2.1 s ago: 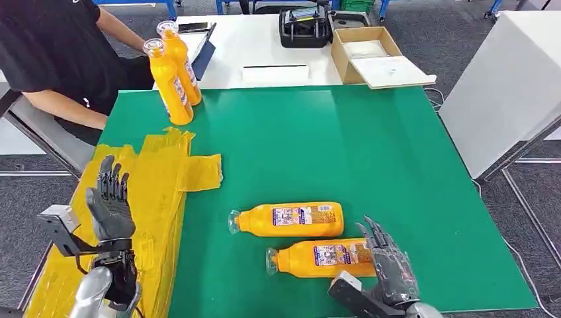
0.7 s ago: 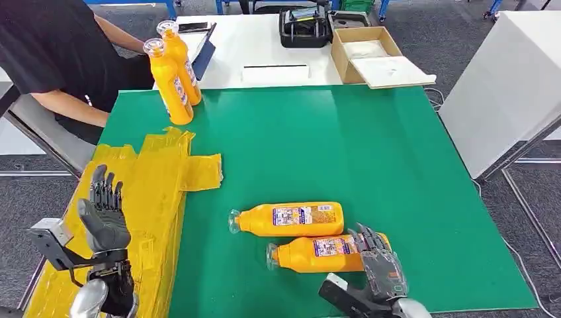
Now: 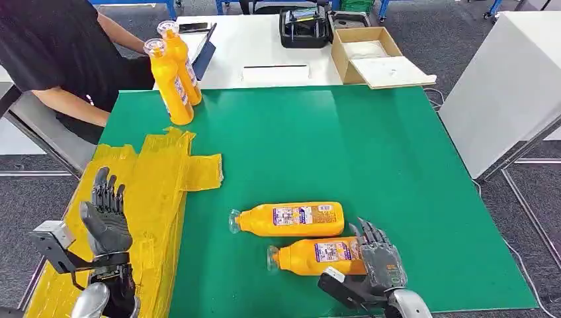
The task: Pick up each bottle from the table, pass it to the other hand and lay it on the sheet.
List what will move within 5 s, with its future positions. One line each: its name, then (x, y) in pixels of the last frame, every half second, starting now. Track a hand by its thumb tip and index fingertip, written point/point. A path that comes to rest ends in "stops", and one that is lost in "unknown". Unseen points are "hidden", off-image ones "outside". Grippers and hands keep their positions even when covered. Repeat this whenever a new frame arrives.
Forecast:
orange detergent bottle: (329, 256) (331, 243) (331, 241) (325, 207) (317, 153) (279, 141) (221, 158) (188, 174) (190, 188) (192, 201) (217, 196)
orange detergent bottle: (288, 220) (289, 206) (289, 214) stops
left robot hand: (85, 204)/(104, 168) (69, 210)/(92, 172) (86, 209)/(101, 173) (132, 211)/(133, 169) (189, 215)/(174, 162) (208, 211)/(186, 157) (204, 203)/(178, 153) (200, 202)/(171, 151) (196, 209)/(166, 150) (193, 217)/(161, 149) (215, 232)/(184, 171)
right robot hand: (342, 276)/(351, 224) (344, 265)/(353, 227) (343, 269)/(350, 222) (336, 240)/(345, 191) (324, 188)/(339, 144) (291, 179)/(306, 135) (242, 198)/(254, 150) (213, 215)/(223, 165) (214, 230)/(224, 180) (215, 245)/(225, 195) (237, 236)/(246, 188)

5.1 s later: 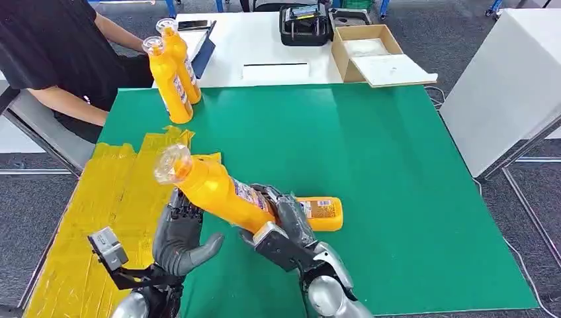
orange detergent bottle: (224, 194) (226, 173) (187, 183) (182, 186) (180, 188) (182, 195) (183, 205) (178, 205) (174, 205) (165, 191) (156, 178)
left robot hand: (220, 235)/(190, 177) (229, 232)/(203, 174) (227, 219)/(212, 156) (222, 219)/(204, 156) (219, 218)/(198, 156) (215, 222)/(202, 165) (210, 226)/(206, 176) (203, 224)/(196, 179) (197, 222)/(187, 182) (182, 210)/(168, 171) (166, 198)/(149, 161)
right robot hand: (242, 233)/(252, 185) (243, 209)/(255, 163) (221, 217)/(222, 171) (218, 226)/(219, 178) (215, 232)/(217, 182) (213, 237)/(217, 188) (211, 244)/(220, 194) (213, 245)/(228, 190) (215, 246)/(237, 185) (245, 238)/(259, 179) (276, 231)/(281, 172)

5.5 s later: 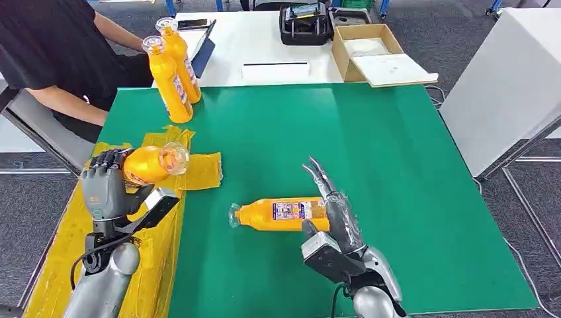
orange detergent bottle: (147, 165) (140, 190) (161, 208) (174, 204) (172, 198) (168, 194) (159, 195) (45, 179) (100, 90) (134, 67) (150, 65)
orange detergent bottle: (288, 214) (288, 214) (289, 214) (293, 214) (293, 214) (294, 214) (298, 210) (302, 209) (297, 203) (275, 183) (248, 161)
left robot hand: (151, 186)/(130, 150) (154, 207)/(148, 170) (174, 224)/(169, 185) (187, 217)/(183, 174) (166, 199)/(154, 165) (118, 183)/(103, 158) (101, 188)/(91, 153) (99, 194)/(94, 157) (138, 201)/(146, 167) (187, 204)/(180, 165) (236, 205)/(208, 159)
right robot hand: (306, 223)/(303, 165) (308, 218)/(301, 160) (298, 208)/(291, 152) (285, 210)/(294, 160) (293, 222)/(300, 180) (299, 231)/(309, 192) (304, 226)/(315, 192) (309, 227)/(319, 195) (316, 230)/(320, 191) (297, 215)/(302, 173) (273, 194)/(280, 151)
human hand on the left: outside outside outside outside (87, 154)/(78, 167) (96, 163)/(84, 182) (129, 178)/(110, 200) (71, 152)/(51, 175) (126, 105)/(126, 119) (135, 77)/(139, 89) (124, 54)/(128, 67)

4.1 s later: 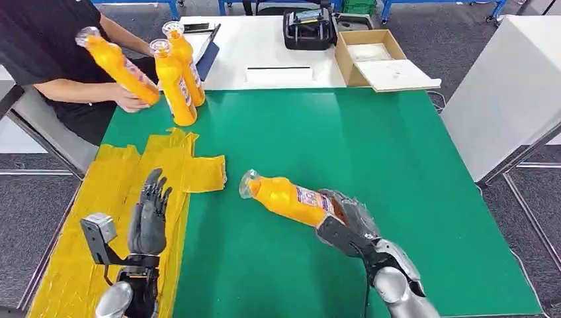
orange detergent bottle: (121, 69) (137, 67) (150, 65) stops
orange detergent bottle: (296, 201) (269, 179) (245, 159) (213, 170) (193, 186) (197, 191) (202, 198) (202, 199) (200, 201) (199, 203) (185, 178)
left robot hand: (147, 203)/(159, 170) (196, 204)/(186, 164) (239, 203)/(209, 158) (232, 186)/(202, 149) (216, 186)/(187, 158) (217, 191)/(187, 164) (223, 200)/(200, 167) (223, 200)/(200, 167) (215, 195)/(195, 163) (208, 190)/(191, 160) (203, 167)/(173, 138)
right robot hand: (317, 231)/(320, 191) (292, 211)/(298, 169) (269, 192)/(275, 148) (239, 208)/(246, 165) (213, 234)/(221, 192) (213, 243)/(224, 201) (214, 251)/(227, 209) (214, 252)/(226, 210) (239, 243)/(252, 200) (263, 233)/(279, 191) (284, 226)/(295, 188)
human hand on the left: (143, 95)/(148, 106) (133, 72)/(137, 84) (131, 74)/(129, 83) (109, 4)/(125, 3) outside (116, 2)/(126, 3) (116, 3)/(126, 7) (116, 5)/(126, 10) (116, 5)/(126, 10) (116, 5)/(126, 10) outside

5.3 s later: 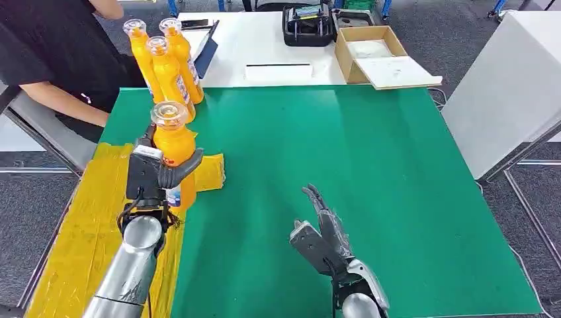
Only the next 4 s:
orange detergent bottle: (175, 158) (163, 149) (151, 169) (161, 187) (175, 185) (162, 183) (115, 157) (69, 130) (32, 108)
left robot hand: (201, 151)/(160, 122) (191, 154)/(171, 120) (185, 176)/(191, 139) (191, 200)/(200, 167) (186, 202)/(185, 164) (164, 177)/(152, 153) (172, 168)/(164, 143) (179, 160)/(177, 134) (185, 153)/(187, 127)
right robot hand: (296, 222)/(303, 188) (298, 217)/(302, 183) (299, 212)/(298, 178) (295, 215)/(294, 179) (299, 209)/(297, 170) (331, 191)/(333, 145) (315, 182)/(319, 140) (300, 172)/(304, 135) (288, 164)/(293, 131)
human hand on the left: outside outside outside outside outside (78, 148)/(76, 160) (64, 127)/(74, 149) (50, 107)/(72, 139) (39, 90)/(70, 130)

